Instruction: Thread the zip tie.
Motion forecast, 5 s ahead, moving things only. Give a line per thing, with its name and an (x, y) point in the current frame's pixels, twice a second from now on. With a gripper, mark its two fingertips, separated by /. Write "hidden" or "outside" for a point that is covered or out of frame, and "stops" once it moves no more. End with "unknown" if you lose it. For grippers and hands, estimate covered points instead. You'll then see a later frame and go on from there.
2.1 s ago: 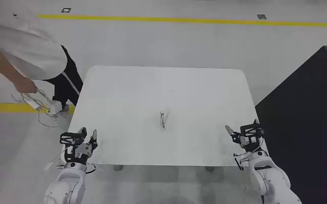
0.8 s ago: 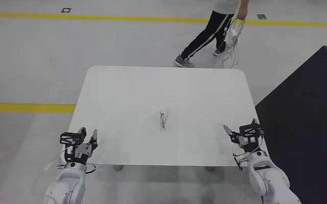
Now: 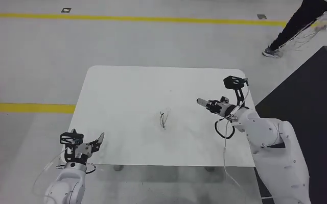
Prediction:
right gripper: (197, 100)/(222, 97) (197, 100)/(222, 97) (178, 104)/(200, 99) (159, 108)/(177, 102) (154, 117)/(171, 109) (157, 123)/(169, 115) (158, 124)/(168, 117) (159, 123)/(167, 118) (162, 124)/(167, 118) stops

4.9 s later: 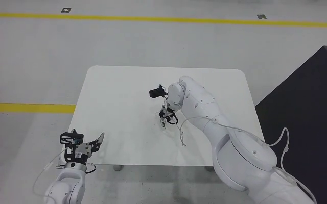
right gripper: (163, 125)/(166, 120) (162, 124)/(165, 120) (163, 125)/(166, 121) (163, 125)/(165, 121) (163, 125)/(165, 122) (162, 125)/(164, 122) (162, 124)/(163, 122) (161, 123)/(163, 121) (160, 117)/(162, 116) (154, 114)/(156, 113) (148, 123)/(150, 122)

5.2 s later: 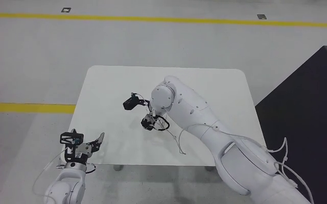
right gripper: (145, 127)/(147, 126) (147, 127)/(150, 125) (155, 125)/(159, 122) (160, 124)/(164, 120) (160, 126)/(164, 122) (160, 128)/(164, 124) (160, 130)/(163, 125) (160, 129)/(163, 124) (159, 129)/(163, 124) (159, 132)/(163, 127) (159, 134)/(162, 130)

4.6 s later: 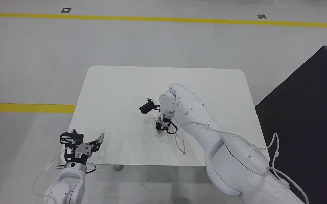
black zip tie: (158, 125) (158, 127) (157, 129) (156, 130) (156, 131) (157, 131) (154, 126) (139, 118) (138, 124) (136, 124) (150, 111)
right gripper: (159, 133)/(162, 128) (159, 134)/(162, 130) (158, 136)/(161, 132) (158, 136)/(160, 133) (157, 137)/(159, 134) (158, 137)/(160, 135) (156, 129)/(157, 127) (141, 121)/(142, 120) (140, 125)/(141, 126) (136, 124)/(137, 125) (148, 114)/(149, 115)

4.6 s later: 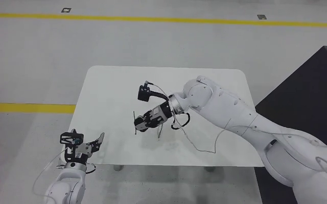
black zip tie: (135, 123) (154, 108) (173, 93) (191, 80) (195, 80) (191, 88) (177, 117) (171, 122) (167, 137) (165, 139) (165, 140)
left gripper: (74, 129)/(104, 133) (74, 129)/(104, 133) (74, 129)/(104, 133) (74, 129)/(104, 133) (82, 133)/(113, 139) (93, 136)/(123, 146) (131, 149)/(149, 165) (137, 147)/(152, 166) (159, 144)/(168, 165) (162, 145)/(166, 157) (164, 146)/(165, 152)
right gripper: (135, 123)/(136, 124) (151, 111)/(153, 112) (168, 100)/(169, 100) (186, 85)/(187, 86) (190, 83)/(191, 85) (186, 91)/(186, 92) (175, 120)/(175, 122) (168, 127)/(169, 130) (166, 142)/(167, 144) (165, 144)/(166, 147) (164, 145)/(165, 148)

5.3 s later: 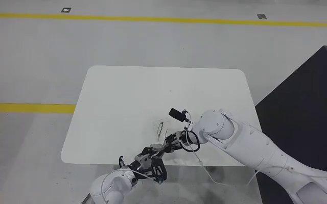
black zip tie: (165, 140) (164, 140) (163, 140) (166, 147) (166, 150) (163, 146) (161, 136) (160, 134) (159, 132) (158, 131) (158, 130)
left gripper: (164, 146)/(165, 150) (164, 148)/(164, 150) (163, 149)/(164, 151) (164, 155)/(165, 156) (164, 157)/(164, 157) (161, 150)/(159, 148) (155, 140)/(154, 139) (154, 139)/(153, 138) (152, 137)/(152, 137) (151, 135)/(151, 135) (151, 134)/(150, 134)
right gripper: (164, 145)/(165, 148) (164, 143)/(165, 148) (165, 141)/(165, 148) (160, 134)/(172, 144) (158, 131)/(178, 141) (160, 134)/(179, 144) (160, 136)/(174, 143) (157, 132)/(167, 139) (155, 128)/(160, 136) (153, 126)/(154, 133) (153, 128)/(154, 133)

